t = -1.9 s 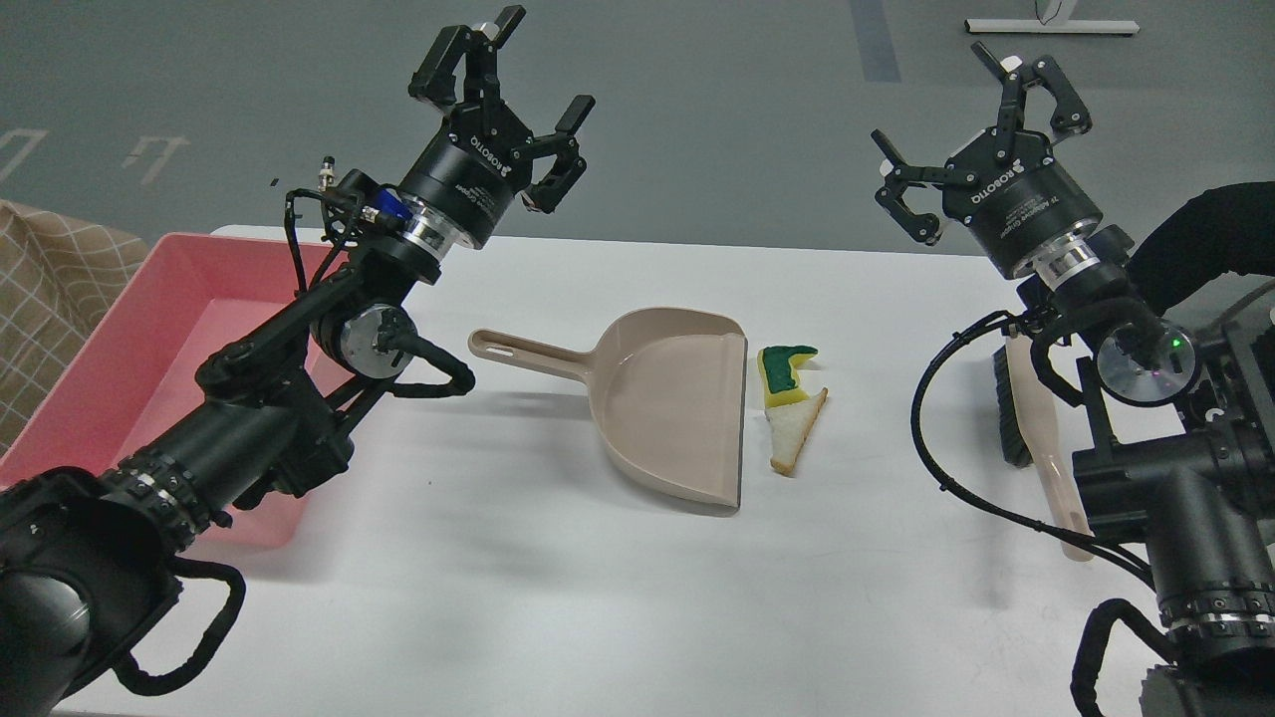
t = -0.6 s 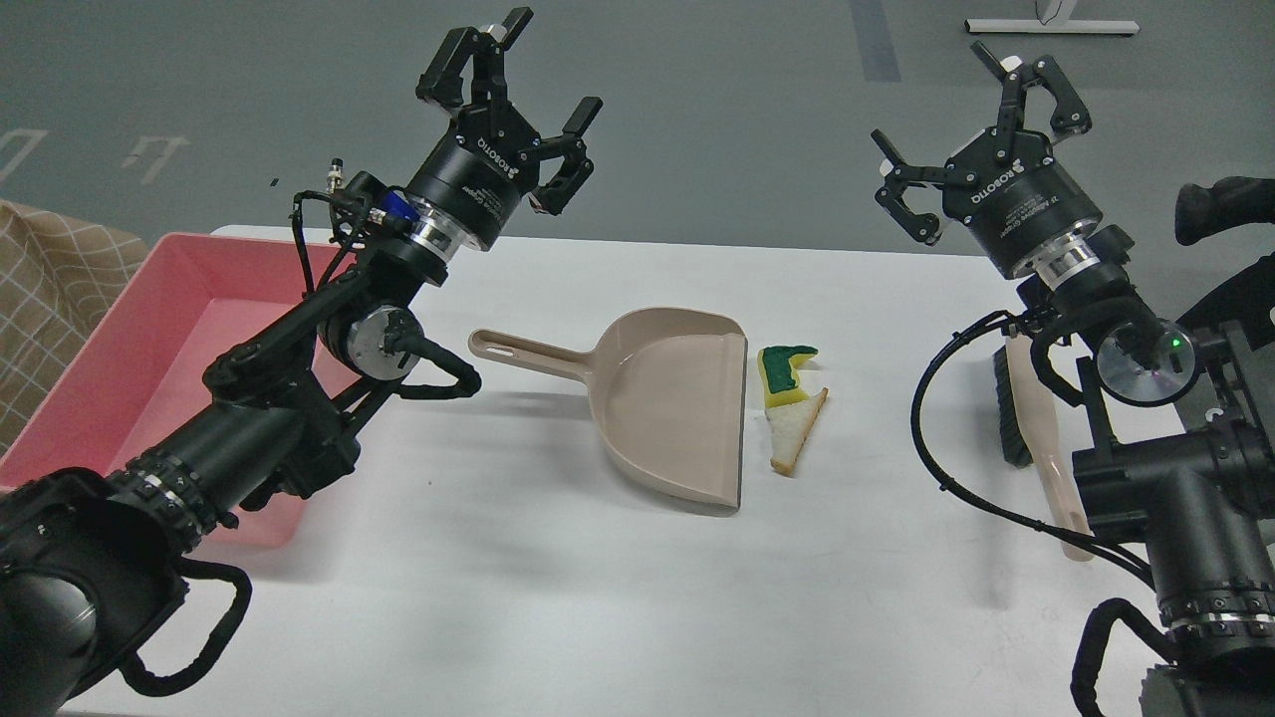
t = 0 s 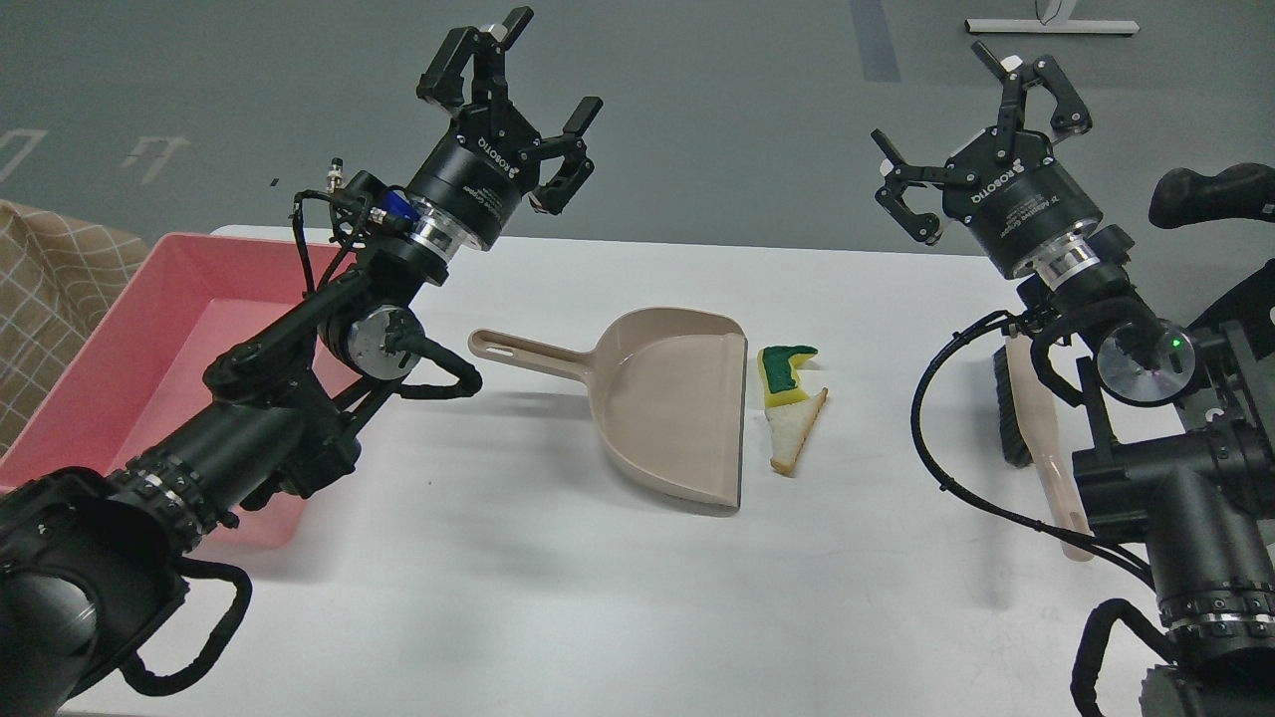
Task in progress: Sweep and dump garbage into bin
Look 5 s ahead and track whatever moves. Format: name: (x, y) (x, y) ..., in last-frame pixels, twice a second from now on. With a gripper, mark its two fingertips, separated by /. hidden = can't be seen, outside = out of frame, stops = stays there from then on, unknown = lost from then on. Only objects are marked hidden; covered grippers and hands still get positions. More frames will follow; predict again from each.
robot's left gripper: (531, 12)/(597, 94) (529, 10)/(595, 92) outside/(580, 58) (615, 118)/(623, 186) (601, 253)/(601, 310) (603, 356)/(590, 405) (565, 354)/(545, 399) (539, 336)/(517, 380) (540, 324)/(515, 366) (544, 322)/(526, 354) (542, 340)/(542, 340)

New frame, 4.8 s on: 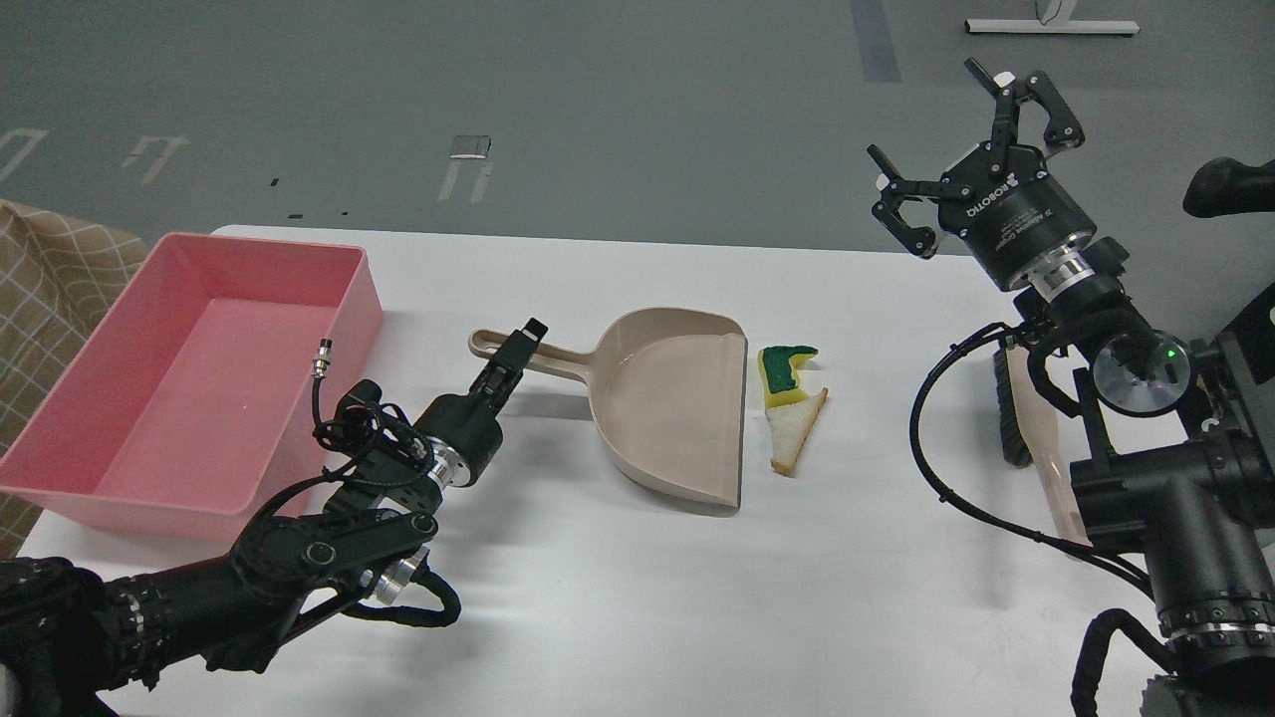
beige hand brush with dark bristles: (1038, 432) (1038, 432) (1038, 432) (1038, 432) (1038, 432) (1038, 432) (1038, 432) (1036, 432) (1032, 432) (989, 434) (931, 437)
robot's left gripper: (539, 337)/(537, 339) (544, 336)/(544, 336) (549, 319)/(549, 319) stops
robot's right gripper: (972, 63)/(880, 140) (970, 58)/(878, 137) (934, 71)/(873, 168) (899, 186)/(930, 260) (995, 287)/(1072, 317) (1036, 439)/(1124, 451) (1032, 474)/(1115, 485) (1036, 497)/(1080, 504) (1047, 501)/(1058, 503) (1034, 479)/(1034, 479) (967, 506)/(968, 506)

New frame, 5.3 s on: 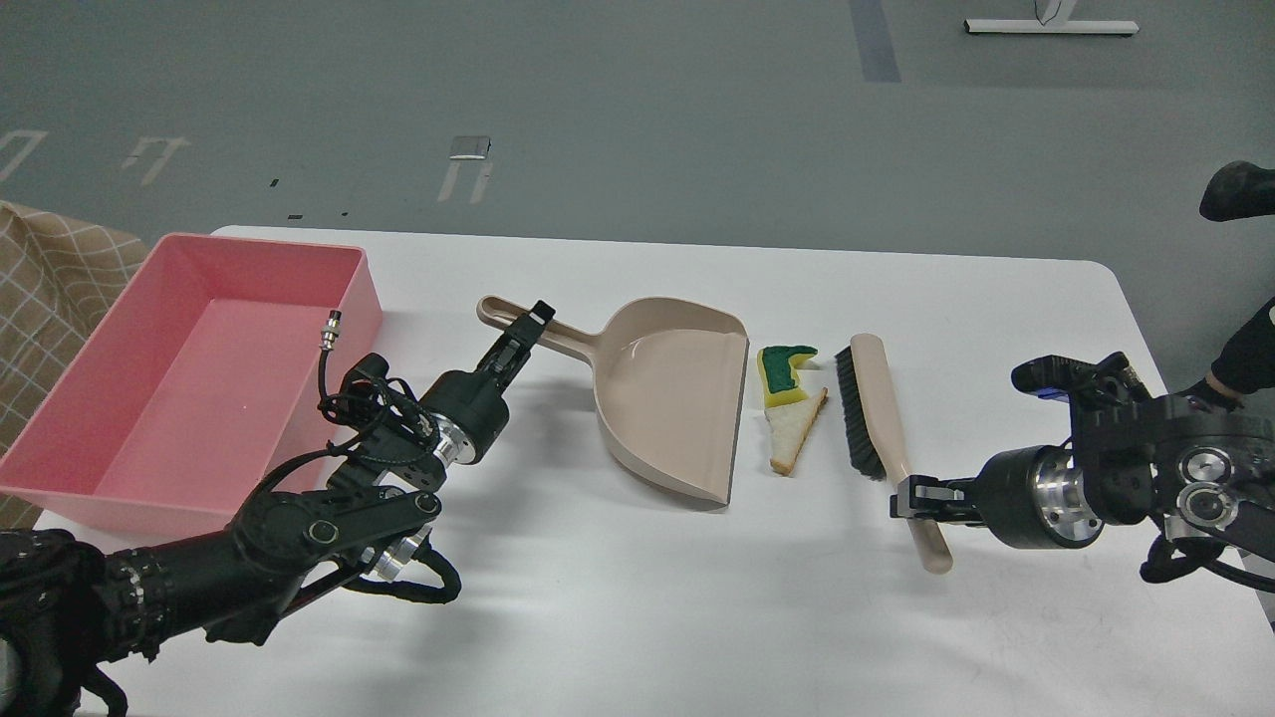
beige dustpan: (649, 388) (649, 388) (647, 371) (643, 350) (632, 304) (571, 224) (443, 160) (307, 154) (200, 201) (110, 239) (91, 249)
beige hand brush with dark bristles: (884, 440) (799, 424) (789, 395) (816, 353) (874, 321) (937, 334) (934, 347) (935, 348) stops
green and yellow sponge piece: (785, 372) (732, 368) (686, 362) (660, 345) (638, 305) (577, 224) (455, 161) (330, 160) (247, 216) (200, 270) (295, 348)
triangular bread slice: (795, 430) (763, 430) (712, 420) (678, 402) (649, 359) (593, 278) (467, 218) (334, 216) (228, 267) (133, 307) (109, 329)
robot's left gripper: (548, 314)/(548, 314) (550, 313)/(550, 313) (552, 312)/(552, 312) (539, 297)/(539, 297) (523, 261)/(523, 261) (442, 183)/(442, 183) (269, 99)/(269, 99) (116, 74)/(116, 74) (8, 117)/(8, 117) outside outside
robot's right gripper: (906, 513)/(907, 513) (802, 500)/(803, 500) (707, 465)/(708, 465) (788, 439)/(791, 439) (881, 389)/(883, 390) (935, 406)/(936, 407) (929, 419)/(931, 420) stops

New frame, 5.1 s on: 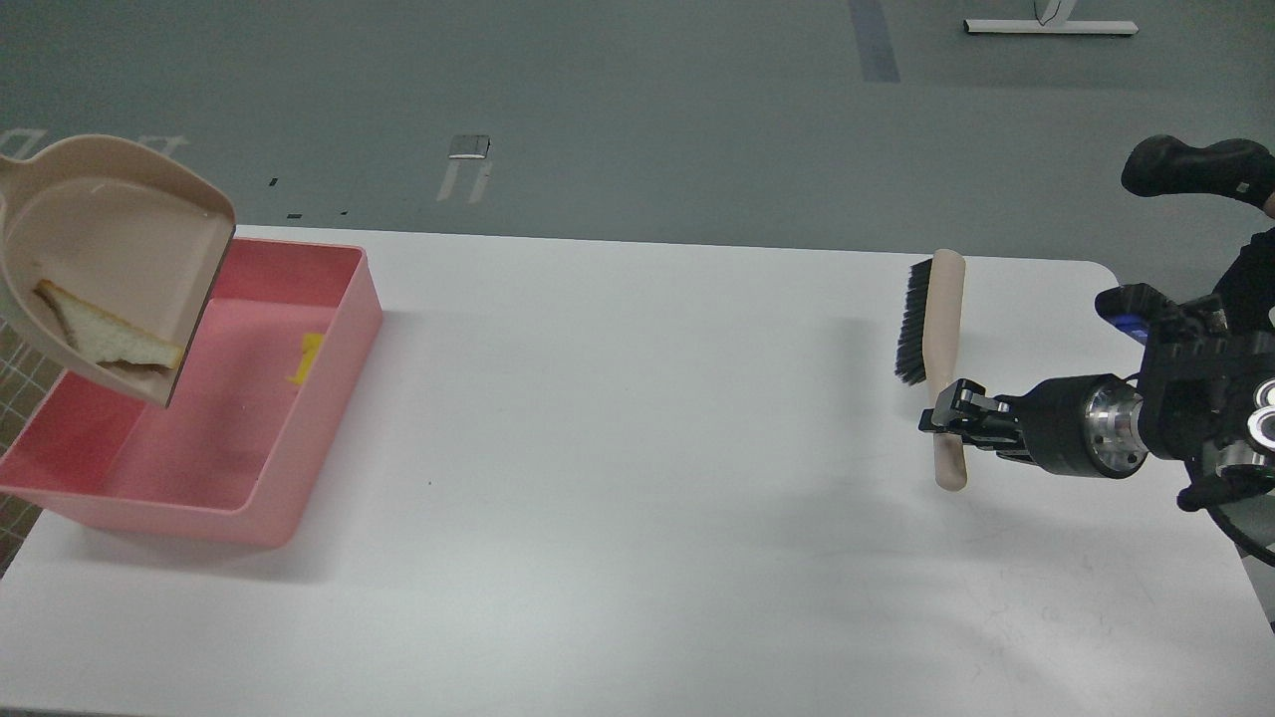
beige dustpan: (88, 251) (88, 209) (191, 143) (444, 165) (614, 277) (657, 336) (669, 365) (666, 373) (667, 383) stops
beige hand brush with dark bristles: (936, 356) (932, 354) (931, 348) (940, 341) (968, 357) (980, 398) (976, 416) (970, 410) (967, 412) (971, 419) (980, 434)
triangular bread slice: (106, 333) (205, 442) (213, 448) (213, 448) hidden (213, 448) stops
robot's left gripper: outside outside outside (326, 83)/(326, 83) (492, 204)/(492, 204) (543, 289)/(543, 289) (553, 309)/(553, 309) (551, 317)/(551, 317) (556, 312)/(553, 332) (550, 309)/(544, 365) (549, 324)/(543, 380)
robot's right gripper: (930, 426)/(932, 427) (926, 425)/(928, 426) (924, 420)/(926, 421) (929, 413)/(931, 415) (972, 425)/(974, 427) (975, 480)/(979, 482) (969, 485)/(975, 488) (963, 479)/(974, 484) (956, 478)/(978, 488) (944, 466)/(993, 490) (938, 439)/(990, 464)

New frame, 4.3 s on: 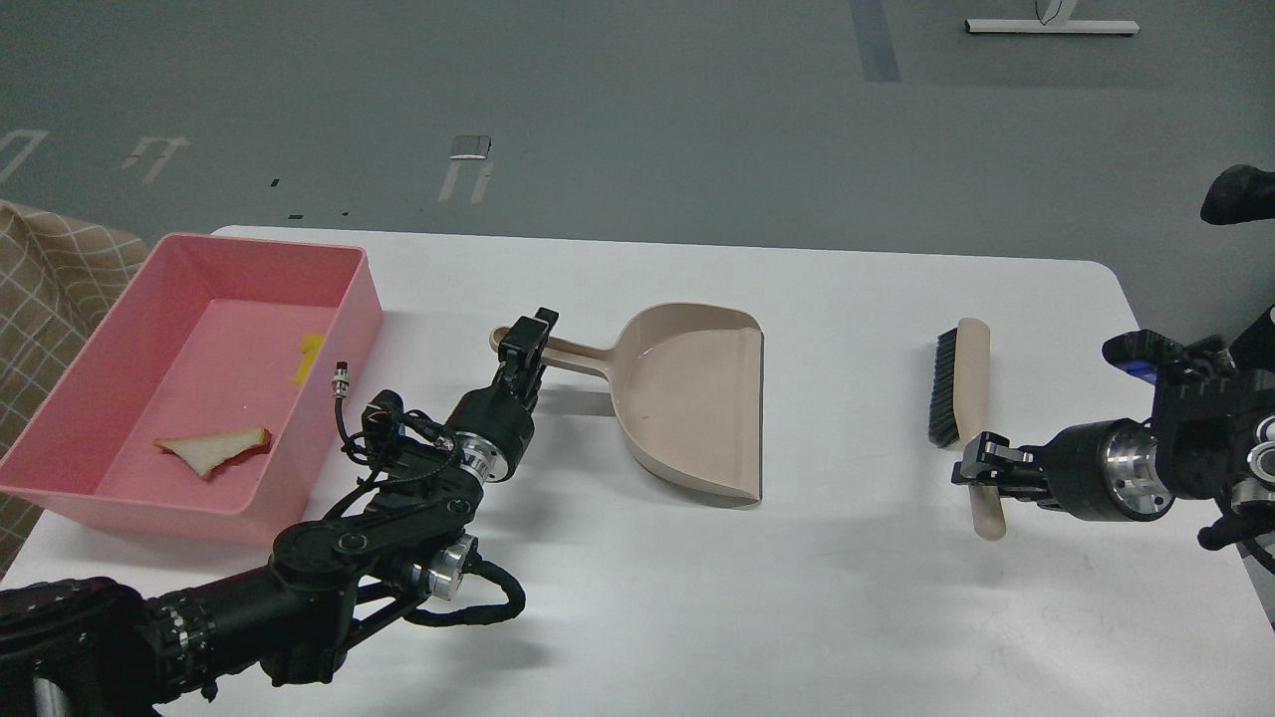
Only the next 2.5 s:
beige hand brush with dark bristles: (968, 414) (978, 430) (987, 445) stops
robot's left gripper: (553, 308)/(547, 358) (555, 319)/(549, 375) (543, 335)/(542, 393) (540, 270)/(546, 334) (519, 17)/(525, 95) outside
robot's right gripper: (947, 472)/(989, 491) (940, 449)/(992, 474) (937, 422)/(990, 447) (931, 339)/(1001, 375) (905, 92)/(922, 175) outside

